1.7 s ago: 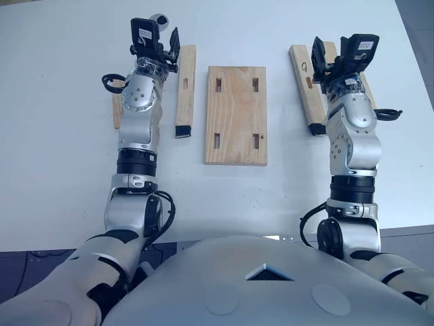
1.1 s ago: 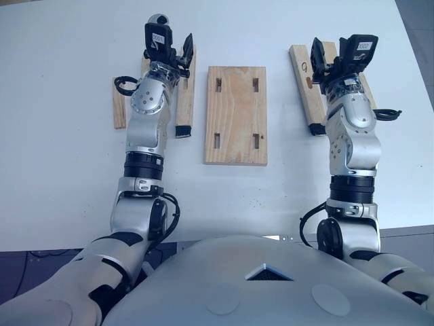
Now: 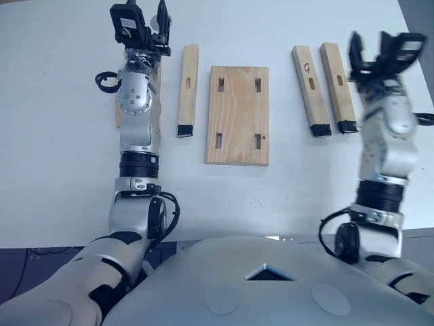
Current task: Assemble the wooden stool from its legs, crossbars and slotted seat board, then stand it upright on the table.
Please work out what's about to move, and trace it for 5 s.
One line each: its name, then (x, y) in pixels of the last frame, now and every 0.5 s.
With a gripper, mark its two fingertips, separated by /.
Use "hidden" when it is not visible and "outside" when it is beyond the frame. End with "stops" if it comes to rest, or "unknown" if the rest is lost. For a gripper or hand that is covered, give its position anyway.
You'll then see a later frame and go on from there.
wooden crossbar with black tape: hidden hidden (355, 87) (287, 41) (248, 26) (221, 25) (197, 29) (180, 38) (167, 46) (170, 55) (174, 62)
left gripper: (132, 0)/(163, 0) (133, 0)/(163, 0) (147, 0)/(176, 0) (213, 0)/(233, 0) (233, 0)/(247, 0) (210, 0)/(218, 0) (186, 7)/(194, 6) (169, 19)/(178, 16) (157, 30)/(166, 26) (160, 40)/(170, 36) (164, 50)/(176, 45)
right gripper: (355, 31)/(383, 31) (361, 77)/(381, 75) (354, 105)/(366, 101) (290, 67)/(305, 56) (258, 58)/(274, 43) (258, 63)/(279, 44) (264, 66)/(288, 46) (268, 70)/(292, 52) (272, 74)/(296, 57) (271, 75)/(295, 58) (271, 77)/(294, 60)

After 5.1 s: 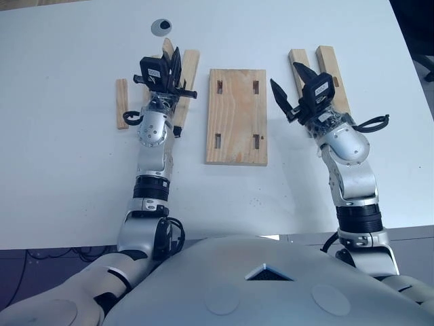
wooden leg with black tip: (184, 93) (185, 93) (187, 89) (186, 86) (186, 85) (187, 84) (205, 44) (241, 19) (263, 17) (278, 23) (295, 35)
left gripper: (165, 51)/(178, 47) (167, 53)/(179, 49) (171, 50)/(184, 45) (163, 72)/(183, 73) (159, 94)/(181, 99) (165, 103)/(182, 108) (191, 69)/(204, 71) (220, 57)/(231, 56) (232, 68)/(242, 65) (223, 70)/(234, 67) (207, 70)/(216, 69)
right gripper: (271, 79)/(293, 62) (271, 81)/(293, 65) (269, 82)/(292, 66) (268, 85)/(291, 70) (268, 87)/(291, 72) (267, 86)/(290, 71) (272, 70)/(295, 56) (281, 32)/(299, 18) (278, 12)/(289, 0) (280, 20)/(285, 11) (289, 32)/(291, 30)

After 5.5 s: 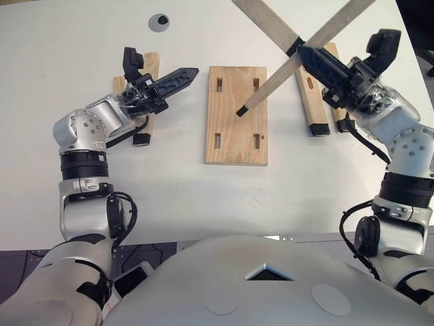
slotted wooden seat board: (237, 115) (237, 115) (237, 115) (243, 114) (249, 112) stops
wooden crossbar with black tape: (268, 22) (264, 50) (260, 77) (257, 104) (257, 116) stops
wooden leg with black tip: (313, 47) (313, 64) (314, 81) (315, 98) (313, 106) (316, 105) stops
wooden leg marked 9: (309, 90) (309, 90) (309, 90) (309, 90) (309, 90) (309, 90) (308, 89) (312, 56) (324, 7) hidden hidden
left gripper: (191, 71)/(199, 70) (188, 69)/(196, 68) (187, 70)/(194, 69) (188, 77)/(194, 76) (184, 75)/(190, 74) (184, 73)/(190, 72) (188, 75)/(194, 74) (194, 43)/(203, 42) (211, 0)/(221, 0) (229, 0)/(237, 0) (225, 0)/(233, 0)
right gripper: (299, 45)/(297, 49) (298, 65)/(291, 75) (297, 86)/(288, 101) (294, 103)/(289, 123) (306, 105)/(303, 127) (325, 108)/(327, 118) (308, 122)/(324, 112) (310, 77)/(330, 69) (297, 9)/(319, 4) (261, 0)/(271, 0) (253, 0)/(264, 0)

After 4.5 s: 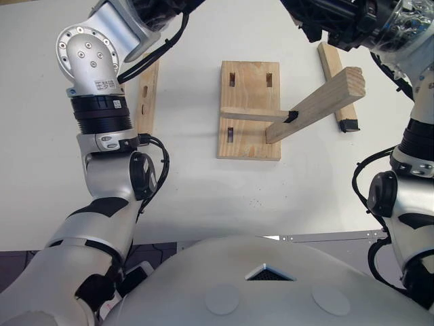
wooden leg marked 9: hidden hidden (217, 11) (191, 58) (180, 77) (176, 85) (177, 88) (187, 90) (196, 93) (203, 93) (204, 95)
left gripper: (229, 0)/(237, 0) (225, 0)/(233, 0) (210, 0)/(219, 0) (204, 52)/(207, 60) (203, 74)/(204, 90) (201, 84)/(202, 104) (200, 85)/(202, 105) (210, 91)/(210, 111) (219, 96)/(217, 118) (225, 98)/(223, 122) (227, 101)/(224, 124)
right gripper: (261, 0)/(271, 0) (253, 0)/(264, 0) (275, 0)/(294, 0) (323, 0)/(344, 0) (332, 0)/(353, 0) (332, 0)/(353, 0) (336, 4)/(356, 2) (332, 16)/(351, 10) (328, 28)/(347, 18) (326, 41)/(344, 29) outside

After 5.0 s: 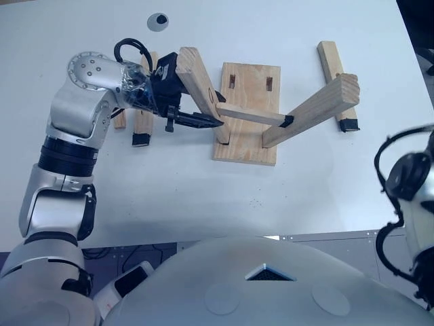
slotted wooden seat board: (248, 114) (250, 105) (251, 105) (250, 106) (249, 105) (251, 104) (254, 105) (250, 114) (249, 114) (244, 134) (242, 135)
wooden crossbar with black tape: (254, 115) (264, 104) (267, 103) (267, 104) (264, 106) (268, 108) (279, 109) (280, 118) (283, 113) (295, 118) (288, 98)
wooden leg with black tip: (312, 111) (320, 92) (322, 91) (322, 92) (319, 91) (322, 94) (335, 87) (333, 92) (331, 86) (323, 75) (290, 61)
wooden leg marked 9: (204, 95) (215, 92) (218, 92) (219, 93) (220, 93) (223, 95) (239, 107) (242, 122) (245, 120) (294, 145) (308, 116)
left gripper: (227, 101)/(224, 124) (234, 94)/(236, 116) (237, 94)/(239, 116) (237, 95)/(240, 117) (236, 96)/(238, 118) (240, 98)/(241, 121) (250, 103)/(259, 131) (224, 106)/(227, 142) (214, 94)/(217, 131) (219, 74)/(228, 107) (216, 76)/(224, 110)
right gripper: outside (241, 94)/(248, 52) (260, 109)/(261, 79) (252, 116)/(253, 91) (246, 119)/(249, 98) (277, 35)/(288, 20) (369, 66)/(385, 44) (281, 153)/(294, 134) (241, 152)/(255, 139) (264, 163)/(274, 147) (272, 152)/(283, 137)

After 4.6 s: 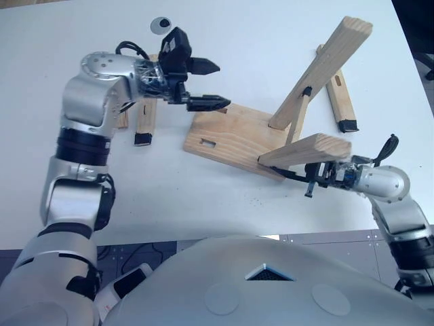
slotted wooden seat board: (242, 139) (242, 134) (242, 128) (244, 118) stops
wooden crossbar with black tape: (298, 120) (285, 92) (272, 64) (252, 41) stops
wooden leg with black tip: (321, 73) (283, 58) (244, 43) (214, 32) stops
wooden leg marked 9: (306, 151) (309, 108) (311, 64) (294, 35) stops
plain wooden crossbar: (119, 103) (119, 103) (119, 103) (119, 103) (119, 103) (119, 103) hidden hidden (237, 9) (318, 5) (382, 18)
left gripper: (220, 69)/(231, 102) (215, 78)/(223, 111) (210, 86)/(215, 121) (186, 82)/(200, 113) (108, 56)/(141, 75) (108, 90)/(135, 96) (142, 40)/(165, 43) (179, 0)/(202, 0) (219, 0)/(246, 4) (206, 2)/(235, 22) (185, 2)/(218, 26)
right gripper: (270, 167)/(279, 149) (273, 148)/(284, 134) (276, 129)/(290, 119) (283, 93)/(299, 87) (311, 98)/(328, 94) (312, 90)/(330, 87) (325, 40)/(354, 39) (321, 0)/(355, 0) (272, 0)/(295, 0) (327, 0)/(344, 0) (379, 10)/(390, 11)

